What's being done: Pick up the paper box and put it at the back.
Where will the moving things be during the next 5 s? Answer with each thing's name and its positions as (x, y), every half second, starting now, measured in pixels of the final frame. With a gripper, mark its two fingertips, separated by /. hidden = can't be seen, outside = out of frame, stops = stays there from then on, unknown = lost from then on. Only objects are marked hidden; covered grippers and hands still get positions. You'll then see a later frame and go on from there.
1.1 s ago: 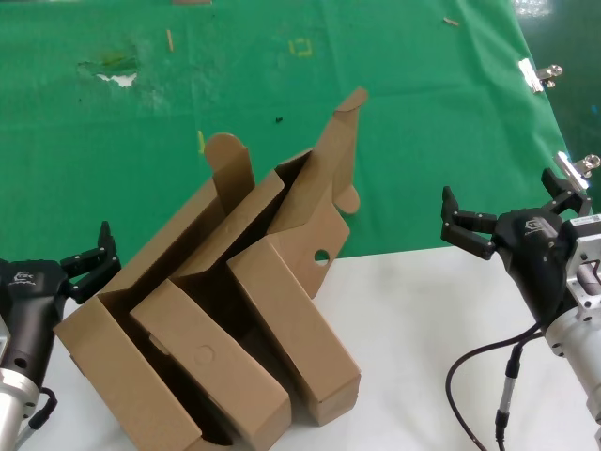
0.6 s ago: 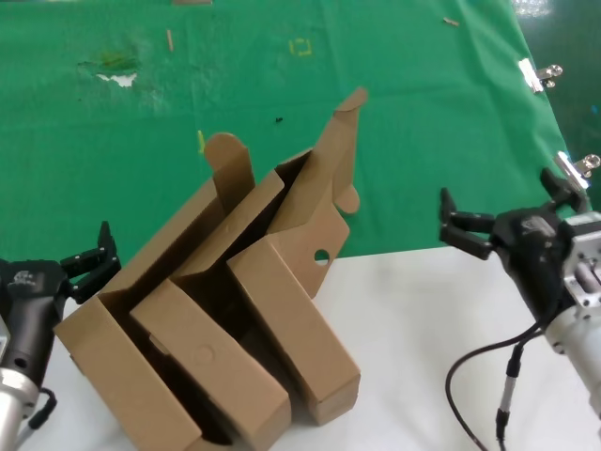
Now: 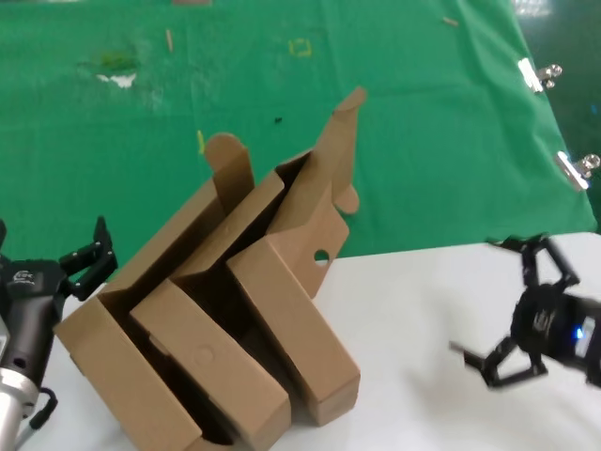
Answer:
brown cardboard box with open lid: (302, 272) (302, 272) (302, 272) (301, 274) (343, 253) (442, 185) (524, 105) (503, 94) (463, 114) (451, 121) (450, 123)
robot's left gripper: outside/(97, 226) (15, 222)/(86, 221) (37, 217)/(68, 216) (49, 215)/(57, 215) stops
robot's right gripper: (449, 345)/(483, 247) outside/(384, 362) outside/(337, 366) (340, 441)/(334, 393) (330, 422)/(328, 404) (414, 316)/(415, 310) (514, 183)/(515, 178) (507, 186)/(507, 181) (470, 204)/(470, 200) (458, 217)/(458, 213) (456, 218)/(456, 214)

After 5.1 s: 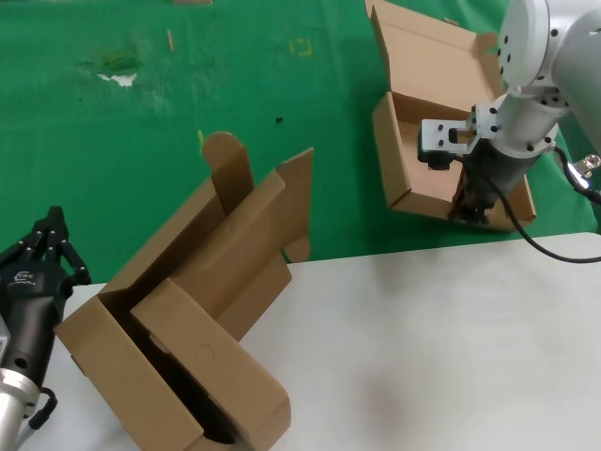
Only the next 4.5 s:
brown cardboard box with open lid: (450, 123) (439, 136) (433, 142) stops
robot's left gripper: (50, 215)/(56, 215) (50, 215)/(56, 215) (50, 215)/(56, 215) (50, 215)/(56, 215) (49, 215)/(57, 215) (38, 216)/(67, 216) (17, 221)/(84, 220) (10, 224)/(90, 222) (0, 228)/(97, 225) outside/(102, 229)
robot's right gripper: (455, 219)/(455, 215) (450, 222)/(449, 213) (411, 213)/(410, 188) (389, 108)/(406, 46) (386, 88)/(423, 8) (353, 111)/(407, 31) (347, 129)/(415, 61) (370, 148)/(452, 99) (420, 177)/(513, 150) (447, 192)/(543, 175)

